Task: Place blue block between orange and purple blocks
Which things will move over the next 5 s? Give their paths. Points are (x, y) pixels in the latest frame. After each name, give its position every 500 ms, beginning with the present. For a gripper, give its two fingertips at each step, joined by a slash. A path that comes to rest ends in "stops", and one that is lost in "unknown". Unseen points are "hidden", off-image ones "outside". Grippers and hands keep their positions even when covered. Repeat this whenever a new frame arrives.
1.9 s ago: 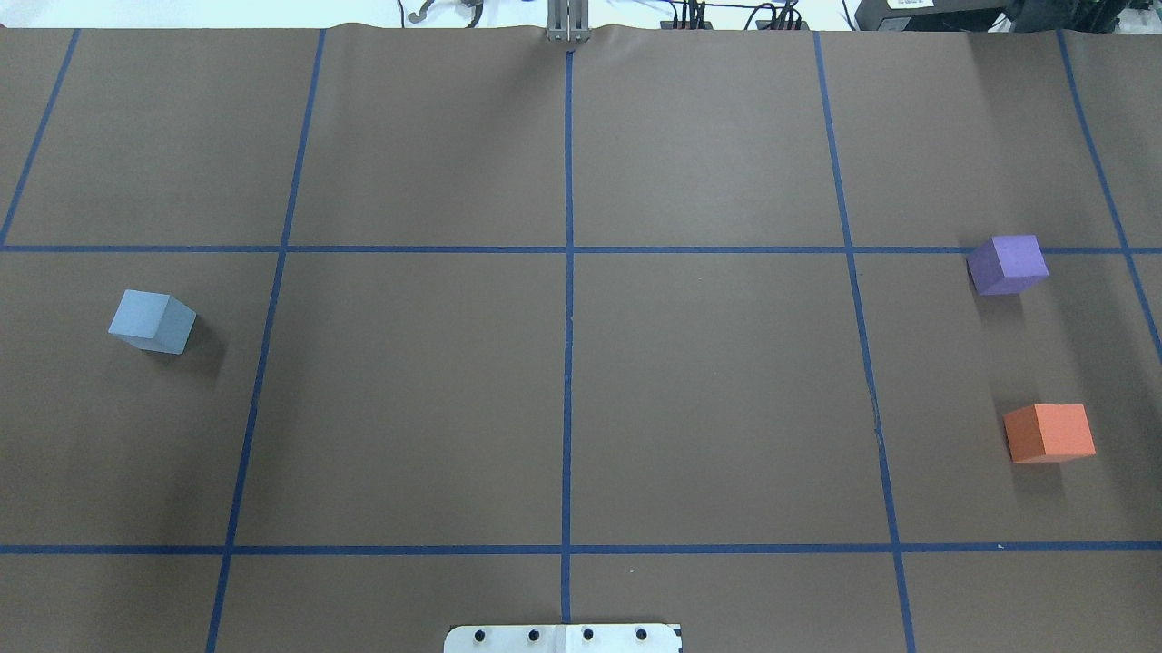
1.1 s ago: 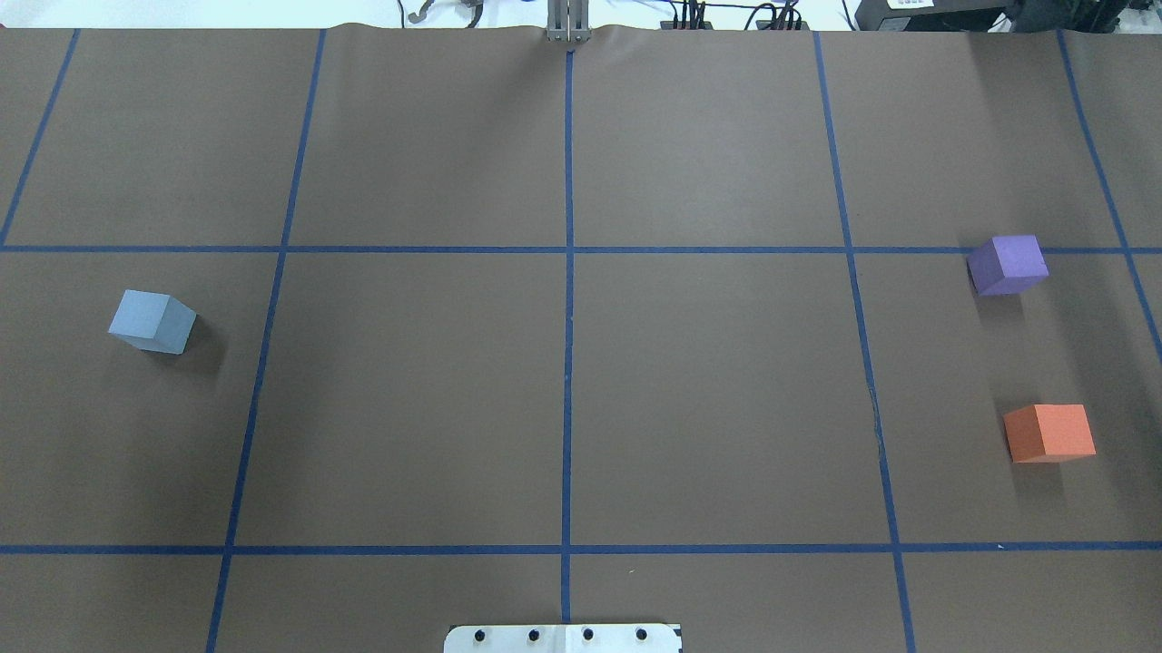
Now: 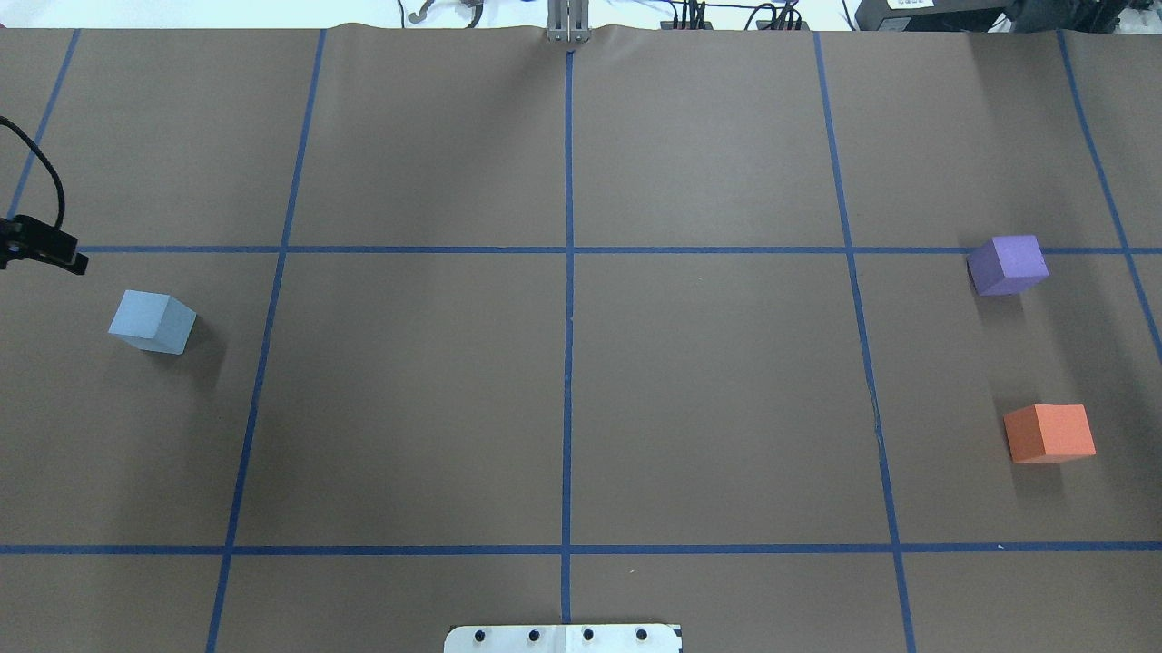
light blue block: (153, 321) (153, 321) (153, 321) (153, 321) (168, 318) (218, 292) (397, 272) (516, 279) (553, 304) (559, 311) (565, 319)
robot's left gripper: (2, 259)/(76, 265) (80, 308)/(152, 311) (107, 322)/(177, 328) (108, 324)/(174, 334) (140, 316)/(186, 322) (194, 281)/(237, 281) (375, 253)/(417, 245) (504, 278)/(545, 270) (542, 312)/(582, 308) (545, 314)/(586, 316) (528, 289)/(595, 293)
robot's right gripper: outside outside outside outside outside outside outside outside outside (1096, 58)/outside (988, 70)/(1083, 84)

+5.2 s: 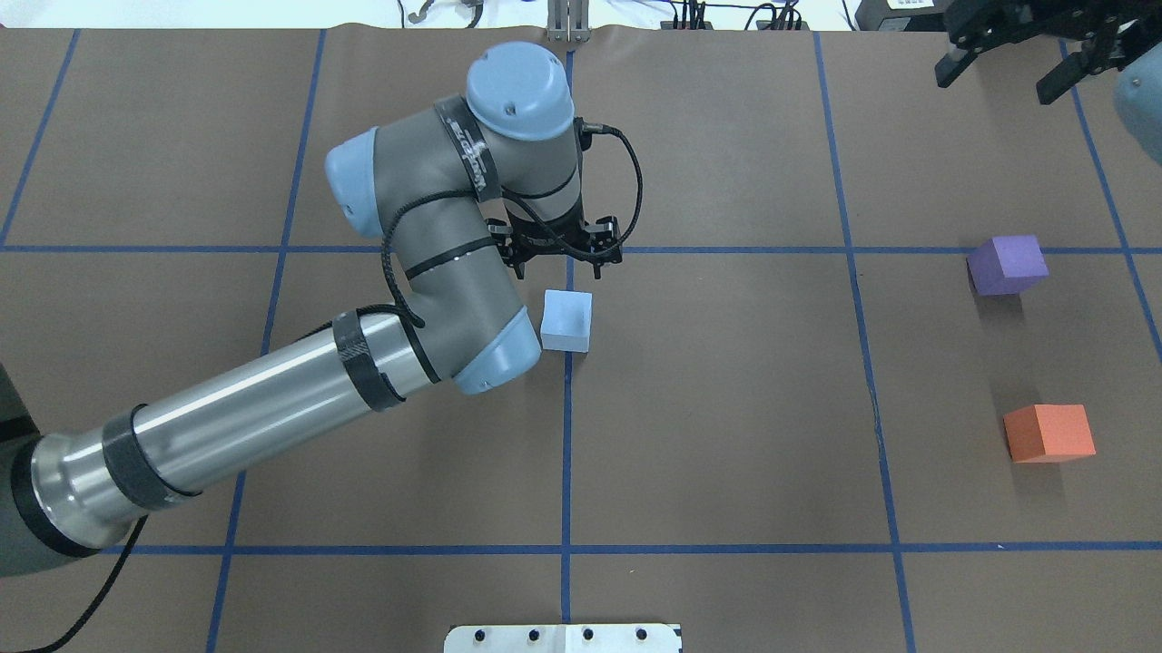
light blue block: (566, 321) (566, 321) (566, 321) (566, 321) (566, 321) (566, 321) (566, 321) (572, 319) (718, 293) (884, 273) (961, 282)
robot's left gripper: (520, 269)/(589, 269) (406, 219)/(479, 211) (252, 207)/(326, 203) (183, 191)/(258, 192) (168, 189)/(244, 191) (159, 190)/(235, 193) (157, 191)/(233, 195) (159, 188)/(235, 193) (147, 185)/(223, 193) outside/(49, 206) outside
robot's right gripper: (938, 83)/(1033, 97) (746, 167)/(843, 175) (589, 230)/(672, 237) (547, 264)/(620, 269) (542, 297)/(612, 299) (539, 314)/(606, 315) (540, 317)/(600, 319) (552, 315)/(595, 318) (679, 286)/(729, 288) (851, 270)/(902, 261) (983, 276)/(1030, 267)

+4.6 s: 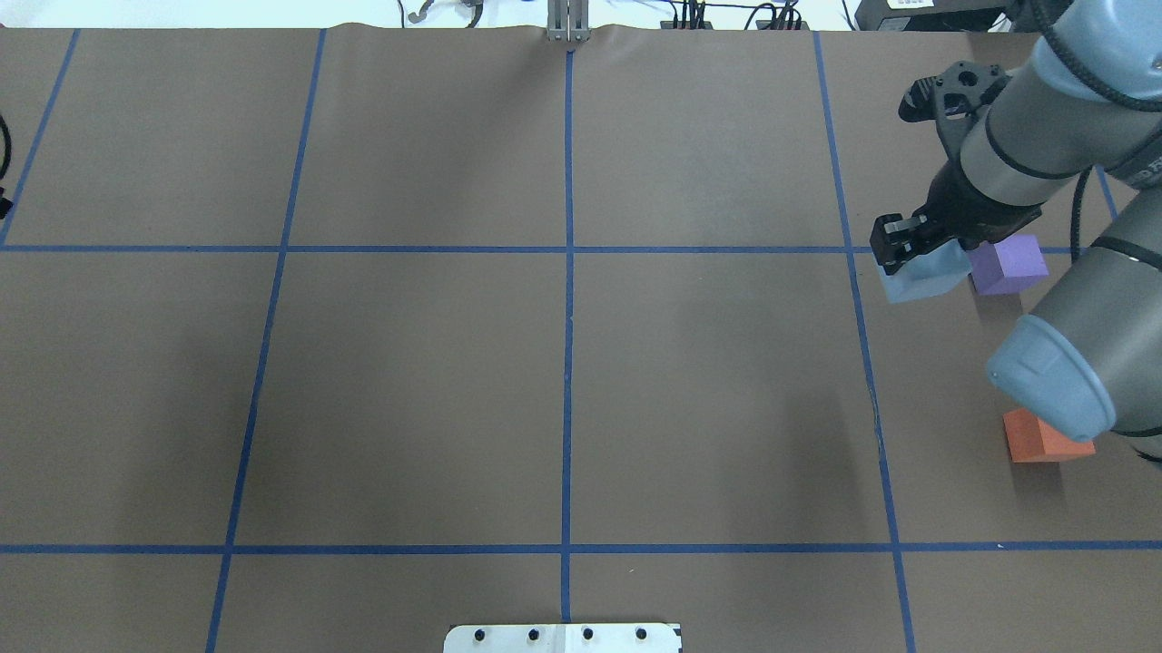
light blue block: (922, 268) (972, 286) (1023, 303) (1047, 327) (1027, 337) (1015, 336) stops
robot's left gripper: outside/(1, 209) outside outside outside outside outside outside outside outside outside outside
robot's right gripper: (886, 267)/(937, 257) (1003, 282)/(1048, 274) (1039, 303)/(1081, 297) (1021, 326)/(1062, 321) (995, 339)/(1035, 334) (991, 335)/(1031, 330) (998, 338)/(1058, 331) (1028, 298)/(1096, 295) (1149, 248)/outside outside outside

